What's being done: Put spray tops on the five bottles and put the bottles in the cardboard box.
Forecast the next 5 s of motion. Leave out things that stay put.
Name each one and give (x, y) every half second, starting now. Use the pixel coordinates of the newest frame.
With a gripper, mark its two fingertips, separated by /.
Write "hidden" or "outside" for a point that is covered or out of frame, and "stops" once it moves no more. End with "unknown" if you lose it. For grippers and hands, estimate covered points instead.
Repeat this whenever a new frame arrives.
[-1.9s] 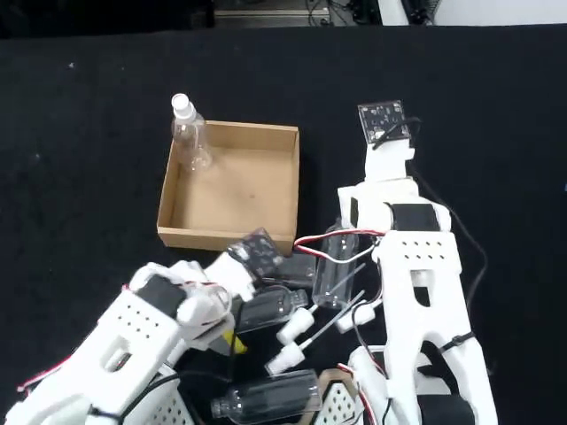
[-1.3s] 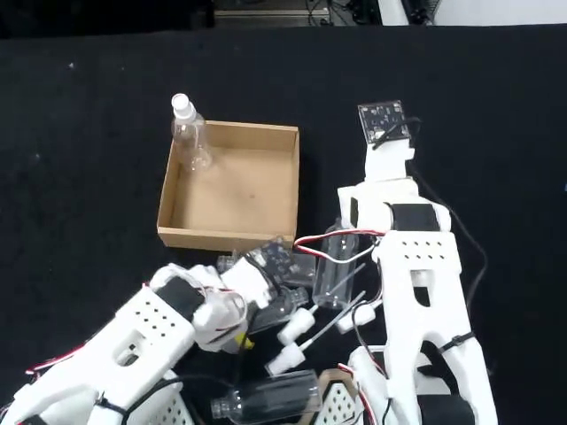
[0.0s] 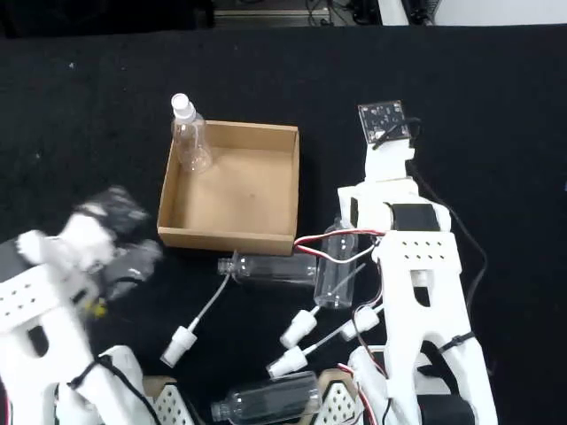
clear plastic bottle: (113, 277) (74, 297) (35, 318) (19, 325) (16, 324) (18, 324) (21, 326) (24, 328) hidden hidden hidden
left gripper: (87, 273)/(104, 311) (51, 289)/(77, 313) (16, 305)/(50, 314) (3, 305)/(43, 311) (4, 294)/(58, 309) (8, 297)/(64, 318) (10, 301)/(60, 327) (9, 300)/(47, 325) (2, 294)/(21, 318) outside outside
right gripper: (359, 212)/(377, 212) (359, 213)/(377, 213) (359, 214)/(377, 214) (359, 214)/(377, 214) (359, 214)/(377, 214) (359, 214)/(377, 214) (359, 214)/(377, 214) (331, 235)/(347, 229) (262, 286)/(272, 267) (191, 341)/(195, 313) (178, 354)/(182, 327)

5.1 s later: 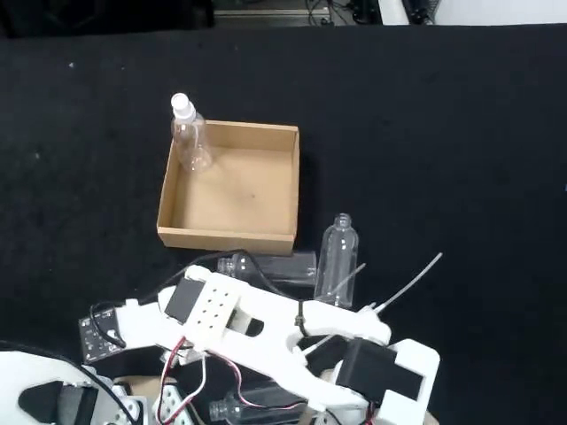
white spray top with tube: (195, 321) (195, 321) hidden hidden (122, 294) (122, 294) hidden hidden hidden hidden hidden
right gripper: (178, 354)/(183, 328) (177, 352)/(182, 333) (171, 329)/(175, 314) (156, 287)/(162, 272) (159, 262)/(170, 244) (116, 285)/(127, 259) (90, 299)/(100, 271) (90, 299)/(97, 275) (91, 287)/(98, 270) (92, 241)/(102, 224) (137, 194)/(157, 175)

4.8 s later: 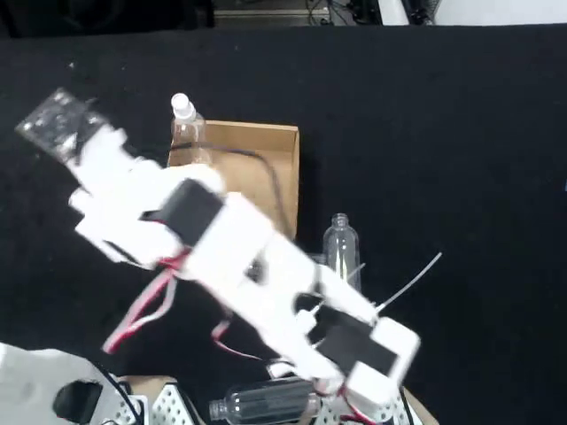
clear plastic bottle: hidden (16, 261) (120, 205) (168, 211) (193, 205) (193, 203) (193, 202) (193, 202) (193, 202) (193, 202) (178, 193)
white spray top with tube: hidden (239, 168) (307, 142) (276, 107) (260, 84) (232, 79) (211, 76) (203, 87) (197, 128) (190, 168) (173, 162)
left gripper: outside (0, 241)/(28, 225) (99, 191)/(151, 187) (154, 191)/(199, 196) (178, 176)/(223, 183) (178, 175)/(223, 181) (177, 174)/(223, 180) (177, 174)/(223, 180) (177, 174)/(223, 180) (177, 174)/(223, 180) (157, 166)/(208, 169)
right gripper: (87, 215)/(100, 198) (213, 161)/(243, 140) (280, 101)/(319, 94) (257, 71)/(297, 65) (245, 51)/(286, 46) (215, 49)/(256, 43) (194, 48)/(234, 43) (193, 58)/(227, 51) (221, 90)/(243, 83) (248, 122)/(259, 115) (286, 155)/(298, 152)

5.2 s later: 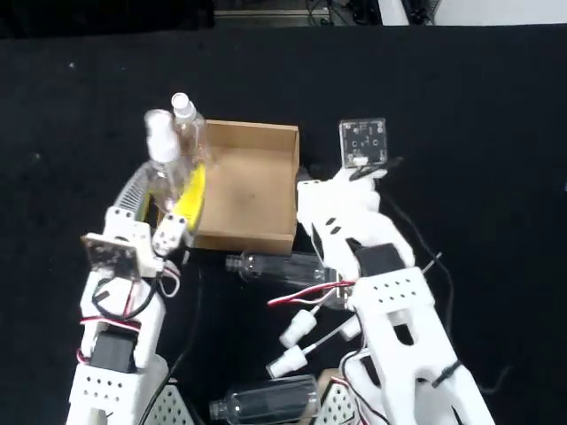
clear plastic bottle: (172, 189) (92, 178) (65, 190) (37, 203) (20, 217) (6, 232) (9, 229) (10, 230) (9, 231) (7, 228) (25, 228)
white spray top with tube: (167, 159) (73, 151) (46, 162) (20, 173) (10, 199) (3, 230) (3, 226) (2, 225) (2, 225) (2, 225) (11, 207)
left gripper: (149, 162)/(202, 165) (58, 159)/(112, 143) (35, 174)/(82, 156) (12, 189)/(52, 170) (0, 205)/(30, 182) (0, 226)/(7, 200) (0, 223)/(14, 195) (0, 220)/(25, 189) (0, 217)/(20, 186) (0, 217)/(11, 190) (1, 204)/(31, 181)

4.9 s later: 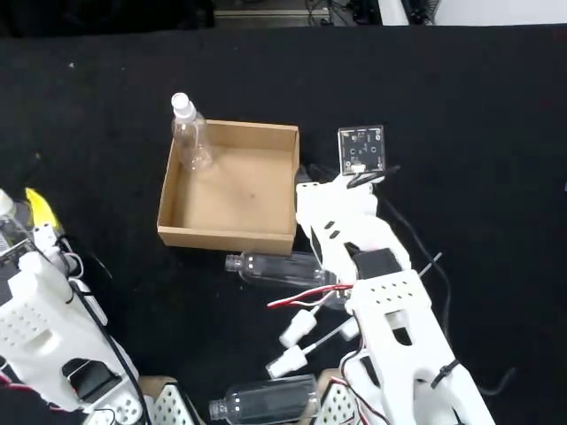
clear plastic bottle: (22, 236) (37, 198) (107, 173) (164, 173) (181, 174) (182, 174) (184, 176) (187, 179) (192, 180) stops
white spray top with tube: (9, 215) (21, 173) (97, 144) (157, 144) (175, 147) (178, 146) (180, 147) (183, 152) (187, 155) (188, 158) (188, 162)
left gripper: (0, 212)/(27, 189) (5, 172)/(51, 149) (81, 143)/(131, 132) (143, 142)/(192, 140) (163, 143)/(207, 143) (164, 142)/(209, 143) (168, 143)/(212, 145) (171, 146)/(216, 148) (175, 147)/(221, 150) (175, 147)/(224, 151) (174, 135)/(222, 139)

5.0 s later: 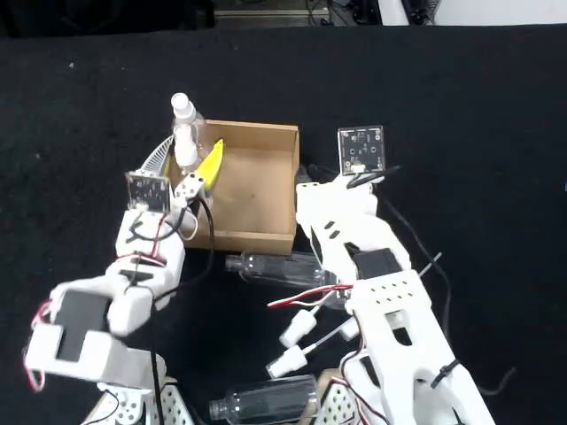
clear plastic bottle: (193, 183) (193, 183) (193, 183) (193, 183) (193, 183) (194, 184) (196, 184) (197, 184) (202, 187) stops
white spray top with tube: (188, 162) (188, 162) (188, 162) (188, 162) (188, 162) (189, 163) (190, 163) (191, 164) (197, 166) stops
cardboard box: (231, 187) (231, 187) (231, 187) (231, 187) (231, 187) (232, 187) (233, 188) (234, 188) (240, 188) stops
left gripper: (174, 135)/(222, 139) (169, 141)/(219, 145) (163, 170)/(211, 177) (125, 193)/(168, 195) (87, 215)/(125, 212) (84, 224)/(119, 220) (89, 230)/(122, 224) (92, 234)/(124, 227) stops
right gripper: (300, 166)/(313, 166) (300, 166)/(313, 166) (300, 166)/(313, 166) (295, 173)/(312, 170) (290, 179)/(312, 174) (291, 186)/(312, 181) (294, 193)/(313, 189) (296, 197)/(310, 194) (302, 194)/(312, 191) stops

